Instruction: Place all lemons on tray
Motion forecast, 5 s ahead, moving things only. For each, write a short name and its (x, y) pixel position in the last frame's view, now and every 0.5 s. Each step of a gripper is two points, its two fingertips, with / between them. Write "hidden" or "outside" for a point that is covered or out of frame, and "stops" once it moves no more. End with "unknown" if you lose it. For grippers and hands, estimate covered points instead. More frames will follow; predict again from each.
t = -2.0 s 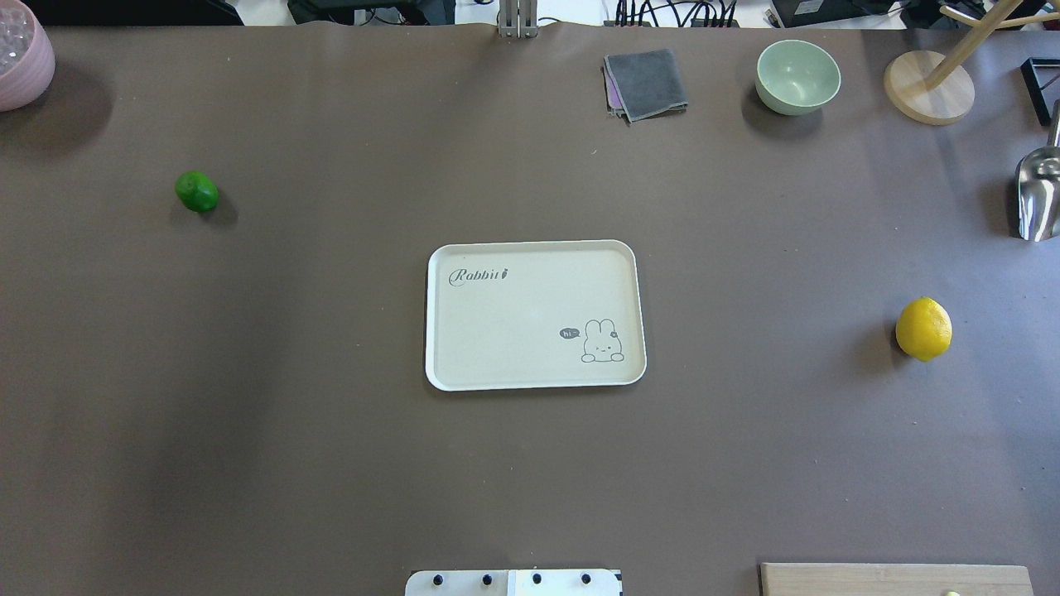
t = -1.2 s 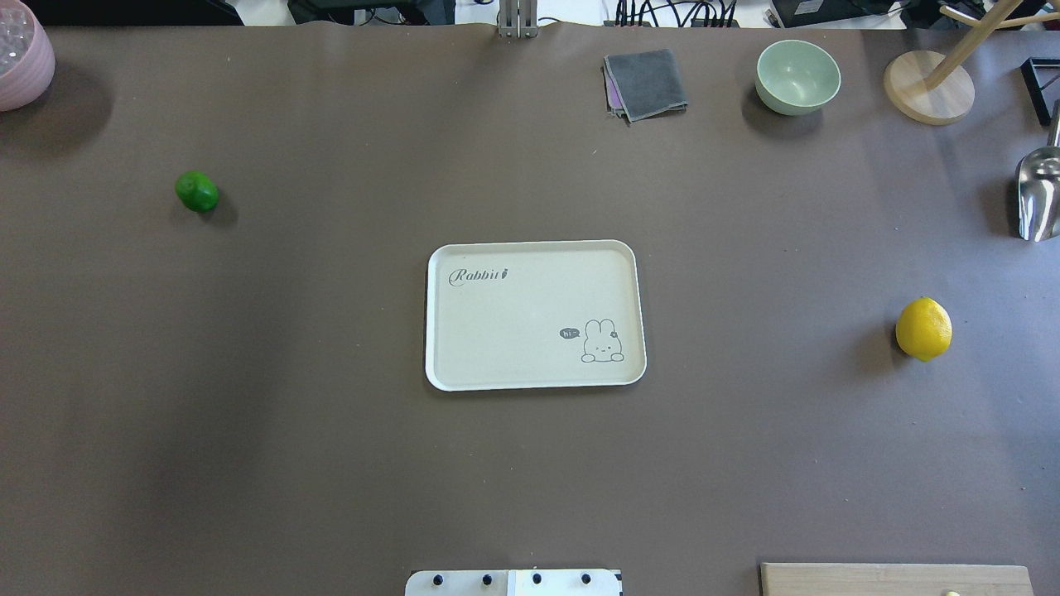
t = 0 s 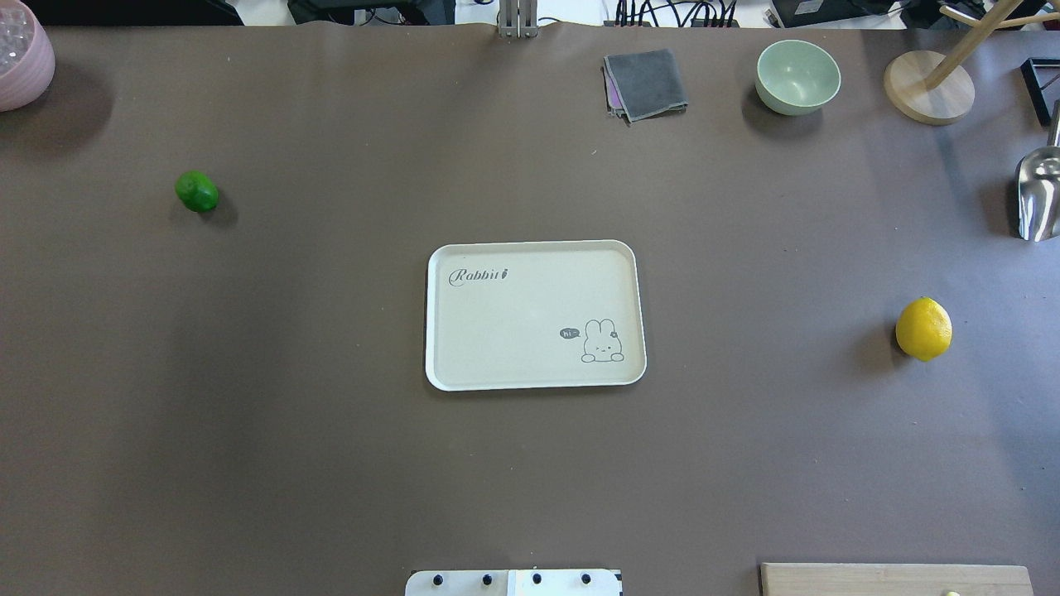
green lime: (197, 192) (197, 192) (197, 192) (197, 192) (197, 192) (198, 192) (209, 185) (253, 179) (344, 206) (437, 250) (495, 281)
robot's left gripper: outside outside/(8, 133) (67, 133)/(109, 162) (130, 163)/(175, 187) (164, 174)/(210, 197) (168, 180)/(213, 202) (189, 180)/(221, 196) (231, 169)/(264, 180) (337, 204)/(372, 208) (421, 249)/(457, 249) (470, 284)/(508, 284)
robot's right gripper: outside (993, 198)/(1051, 182) (903, 197)/(963, 186) (901, 199)/(960, 188) (903, 201)/(962, 189) (904, 200)/(964, 188) (904, 199)/(964, 188) (905, 199)/(965, 188) (912, 206)/(973, 196) (919, 212)/(981, 205) (921, 215)/(983, 207)

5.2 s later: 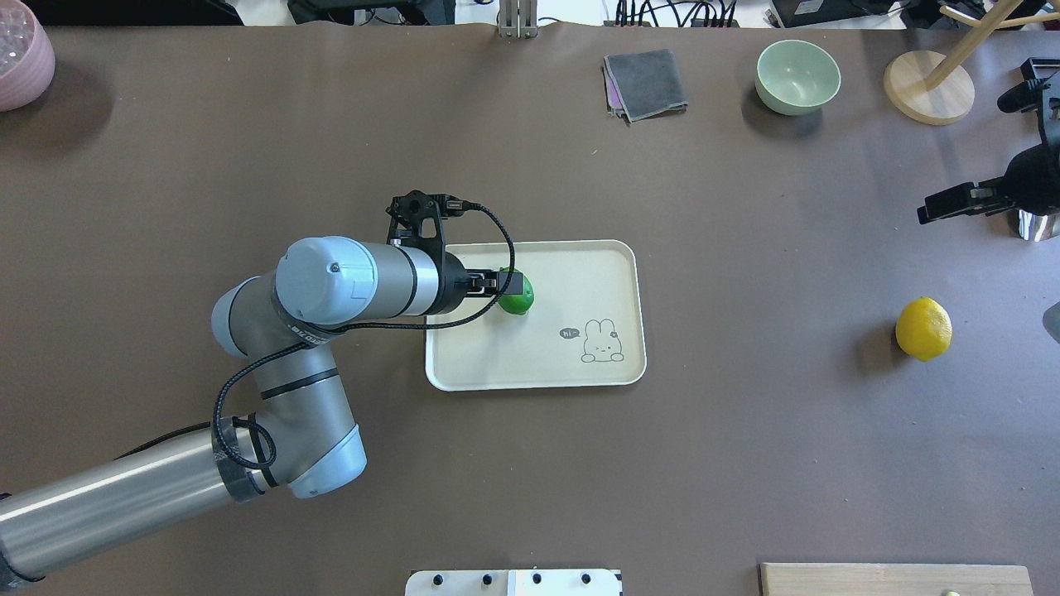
green lime: (515, 293) (484, 290) (469, 296) stops
yellow lemon: (924, 329) (924, 329) (924, 329) (924, 329) (924, 329) (907, 315) (837, 283) (748, 270) (675, 277) (601, 283) (582, 285)
robot's left gripper: (461, 281)/(513, 282) (370, 230)/(425, 238) (320, 197)/(374, 205) (317, 197)/(371, 205) (316, 198)/(370, 207) (315, 200)/(370, 208) (316, 201)/(370, 210) (317, 203)/(371, 211) (318, 202)/(372, 211) (319, 202)/(373, 211) (302, 193)/(356, 204)
robot's right gripper: (923, 215)/(984, 208) (943, 239)/(1006, 233) (957, 283)/(1019, 289) (917, 299)/(978, 308) (898, 319)/(958, 325) (892, 313)/(933, 317) (819, 270)/(859, 274) (695, 262)/(737, 264) (580, 277)/(622, 281) (557, 261)/(618, 268) (621, 218)/(689, 218)

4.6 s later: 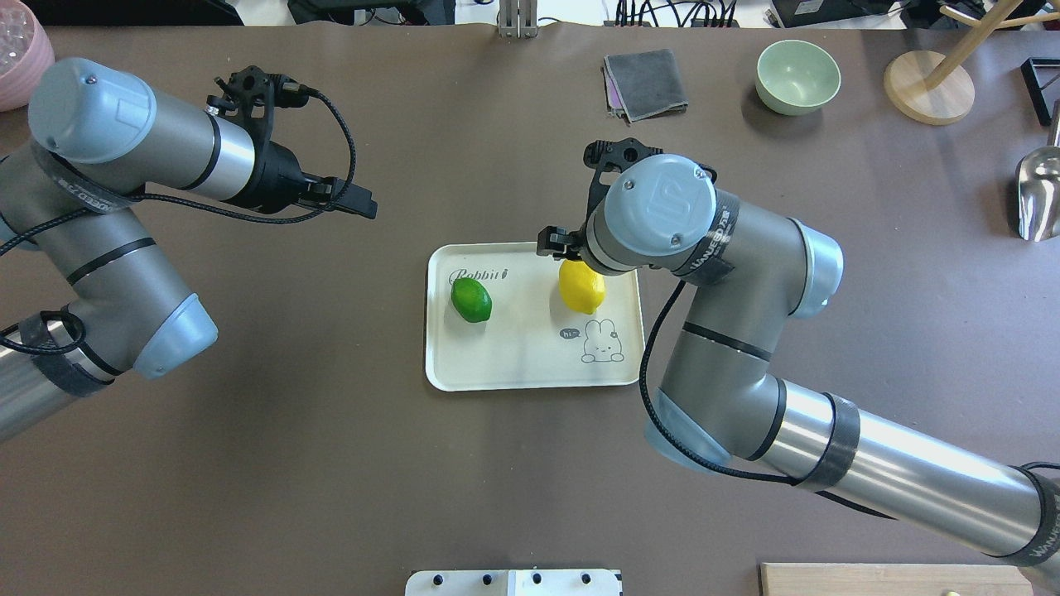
robot's left gripper: (319, 202)/(373, 211) (277, 178)/(331, 193) (119, 113)/(170, 139) outside outside outside outside outside outside stops
robot's right gripper: (562, 250)/(626, 257) (665, 208)/(732, 202) (894, 184)/(956, 162) outside outside outside outside outside outside outside outside

